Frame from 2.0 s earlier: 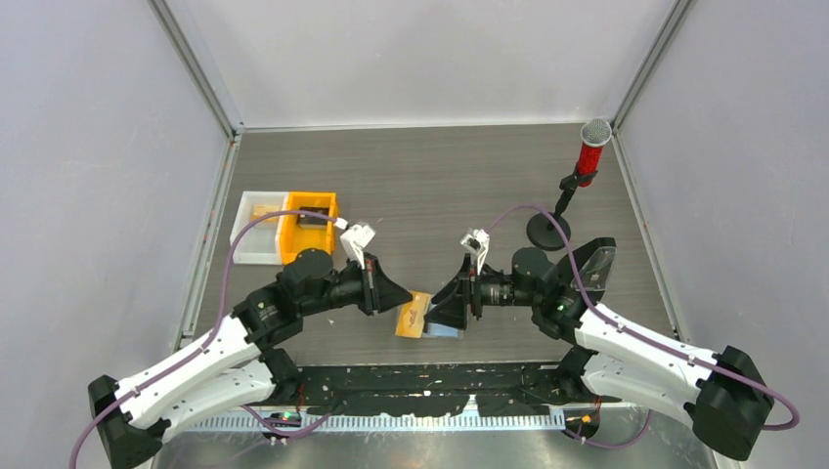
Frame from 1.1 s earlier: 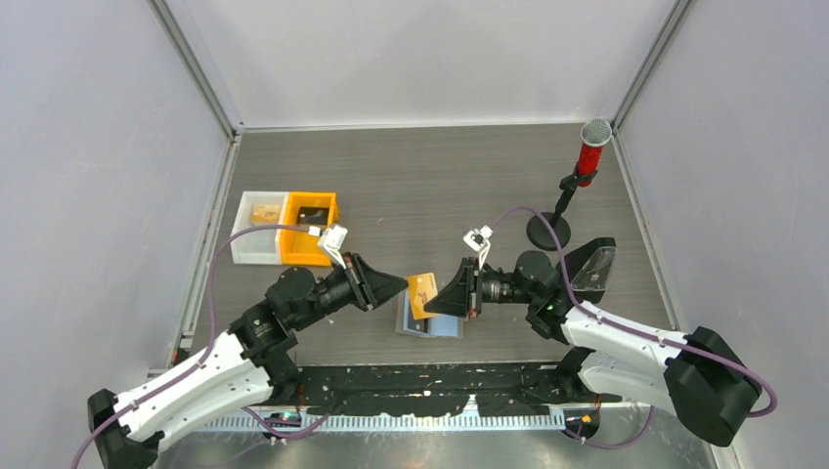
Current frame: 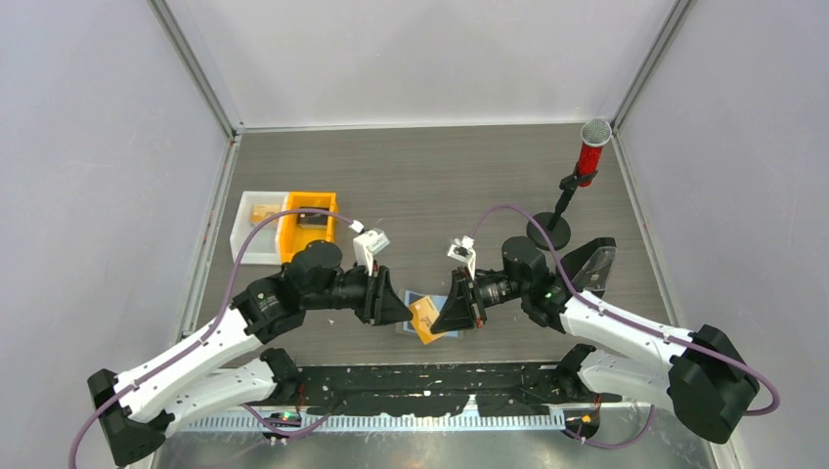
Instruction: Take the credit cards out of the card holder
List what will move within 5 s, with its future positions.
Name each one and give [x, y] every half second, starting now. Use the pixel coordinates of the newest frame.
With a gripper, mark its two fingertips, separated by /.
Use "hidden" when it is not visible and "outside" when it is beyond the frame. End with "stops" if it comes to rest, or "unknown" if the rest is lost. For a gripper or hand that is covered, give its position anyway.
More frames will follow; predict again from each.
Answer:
orange credit card: [426, 319] [417, 309] [367, 250] [295, 212] [274, 214] [264, 211] [267, 206] [267, 206] [265, 209] stops
robot's left gripper: [407, 310]/[412, 314] [408, 307]/[408, 308] [359, 254]/[359, 255] [278, 211]/[278, 211] [256, 212]/[256, 212] [255, 206]/[255, 205] [261, 204]/[261, 203] [259, 207]/[261, 205] [254, 211]/[258, 208] [249, 209]/[255, 206] [264, 197]/[272, 192]
robot's right gripper: [431, 329]/[431, 328] [431, 331]/[430, 323] [434, 322]/[436, 296] [437, 320]/[441, 296] [438, 322]/[442, 297] [435, 322]/[440, 299] [433, 320]/[440, 298] [431, 320]/[439, 298] [431, 319]/[439, 298] [431, 316]/[440, 295] [438, 294]/[461, 282]

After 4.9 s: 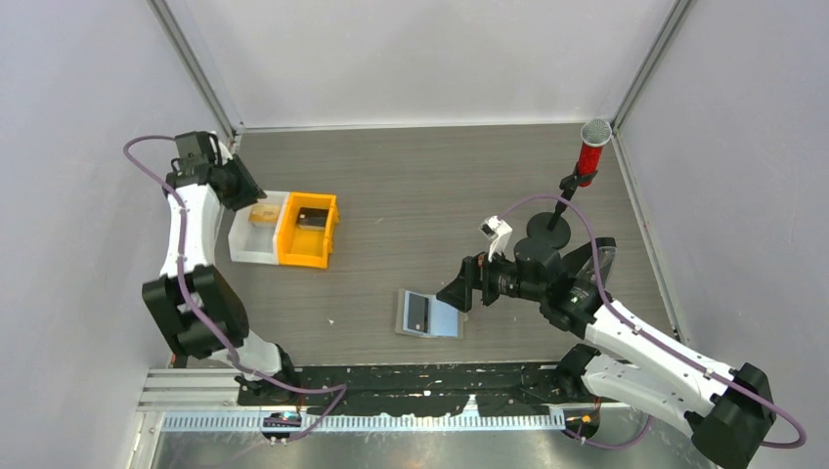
robot's left gripper: [258, 200]/[266, 195] [330, 242]/[340, 240] [372, 295]/[384, 294] [391, 302]/[403, 301] [396, 310]/[405, 310] [400, 312]/[402, 312] [402, 316]/[403, 316] [404, 320]/[405, 320] [402, 317]/[406, 317] [411, 314]/[412, 314] [412, 320]/[412, 320]
robot's right gripper: [438, 296]/[460, 283] [438, 304]/[458, 296] [438, 311]/[454, 304] [438, 310]/[454, 303] [436, 310]/[452, 303] [430, 310]/[444, 306] [426, 310]/[436, 309] stops

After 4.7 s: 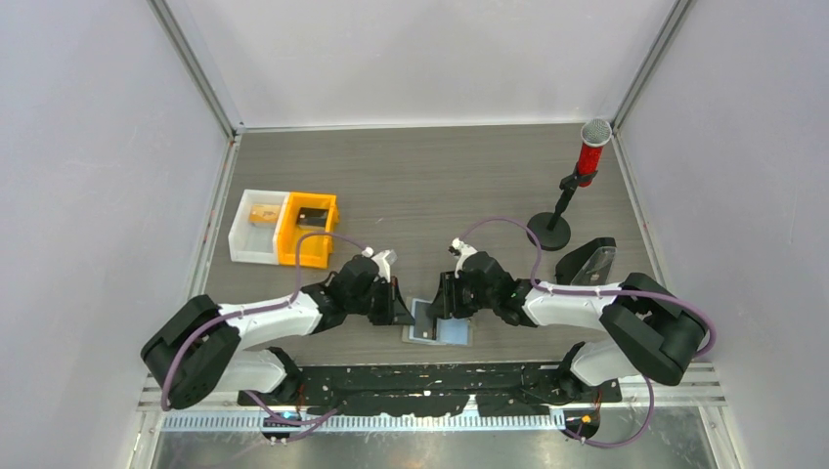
black credit card: [425, 320] [424, 321] [424, 321] [425, 319] [432, 316] [443, 312] [449, 301] [450, 284] [452, 279] [453, 278] [444, 284]
robot's left gripper: [413, 320]/[414, 320] [411, 320]/[411, 320] [411, 320]/[411, 320] [413, 321]/[413, 321] [414, 321]/[414, 321] [415, 321]/[415, 321] [418, 313]/[425, 313] [426, 299]/[436, 298] [436, 293]/[443, 291] [444, 286]/[444, 286] [432, 296]/[432, 296]
robot's right gripper: [429, 312]/[439, 310] [428, 314]/[438, 312] [429, 311]/[440, 310] [435, 310]/[437, 310] [441, 306]/[442, 306] [448, 301]/[449, 301] [459, 291]/[460, 291] [464, 273]/[464, 273] [471, 270]/[471, 270] [470, 270]/[471, 271] [454, 281]/[464, 273]

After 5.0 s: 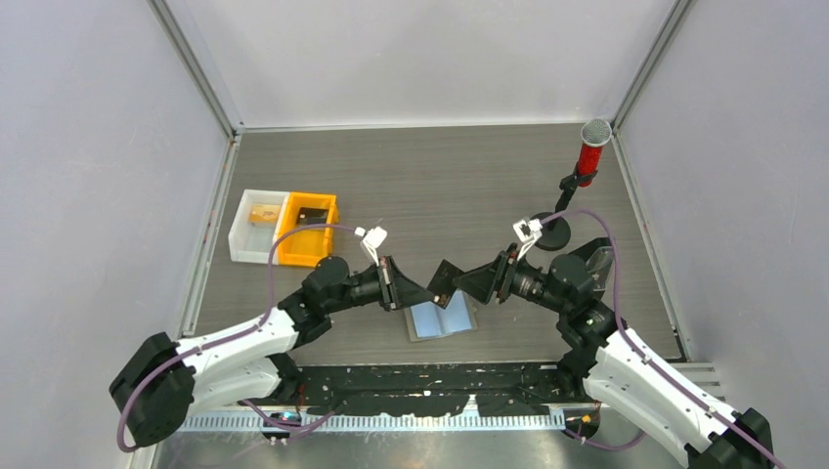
black credit card: [444, 284] [445, 298] [445, 310] [442, 291] [445, 282] [436, 273] [394, 239] [342, 228] [313, 216] stops
robot's left gripper: [433, 295]/[433, 295] [427, 315]/[428, 315] [431, 315]/[433, 315] [427, 291]/[433, 292] [430, 288]/[431, 288] [423, 282]/[423, 282] [380, 245]/[380, 245] [330, 235]/[331, 235] [304, 219]/[304, 219] [297, 210]/[298, 210] [302, 210]/[303, 210]
robot's right gripper: [454, 280]/[464, 274] [450, 301]/[456, 291] [450, 294]/[450, 294] [451, 276]/[451, 276] [458, 271]/[459, 271] [459, 275]/[461, 276] [457, 284]/[466, 284] [456, 291]/[465, 289] stops

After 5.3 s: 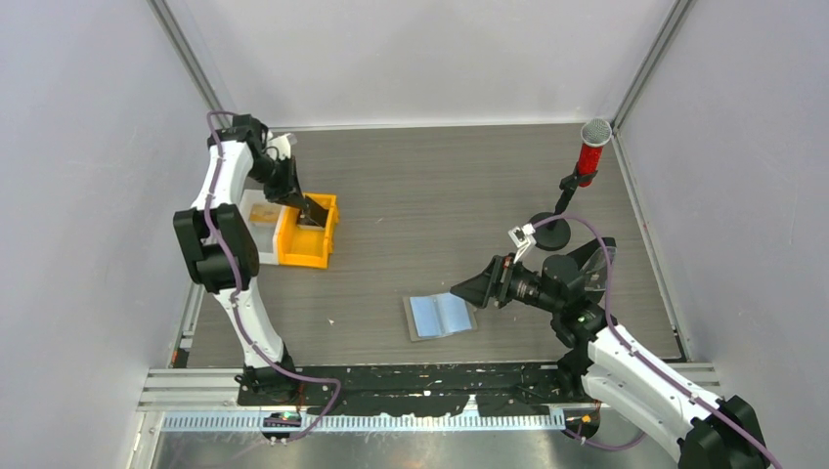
robot's left gripper: [306, 207]/[307, 207] [307, 204]/[307, 204] [304, 205]/[306, 204] [298, 203]/[306, 200] [294, 192]/[304, 187] [330, 240]/[342, 237] [384, 284]/[397, 285] [422, 303]/[433, 306] [430, 314]/[433, 314] [422, 323]/[425, 323] [422, 323]/[425, 323]
robot's right gripper: [452, 288]/[467, 284] [451, 286]/[467, 282] [452, 285]/[468, 282] [452, 284]/[471, 283] [459, 283]/[481, 281] [461, 295]/[482, 291] [461, 295]/[481, 291] [462, 297]/[482, 294] [457, 298]/[475, 297] [446, 307]/[464, 306] [448, 307]/[465, 307]

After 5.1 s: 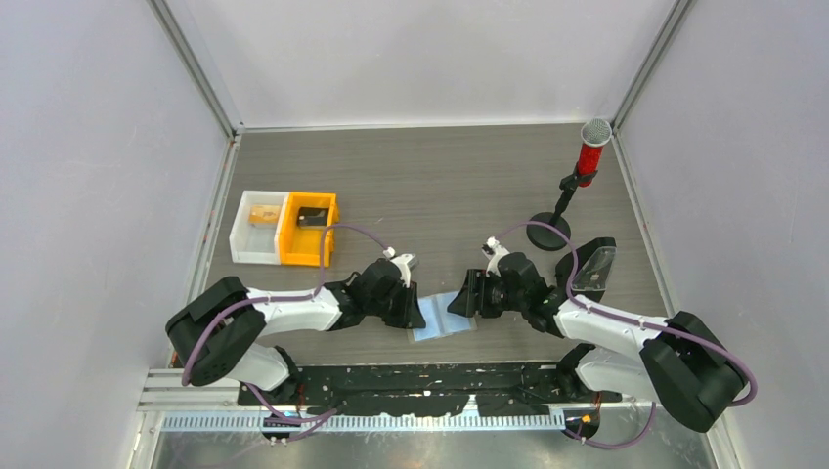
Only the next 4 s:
robot's left gripper: [422, 323]/[425, 323] [421, 323]/[424, 323] [421, 323]/[424, 323] [421, 323]/[425, 323] [408, 303]/[414, 303] [413, 311]/[417, 311] [413, 317]/[415, 317] stops
robot's right gripper: [448, 308]/[464, 308] [448, 309]/[464, 308] [439, 309]/[453, 310] [431, 310]/[442, 311] [417, 322]/[428, 322] [419, 328]/[431, 326] [429, 314]/[444, 310] [447, 306]/[465, 303] [449, 311]/[465, 308]

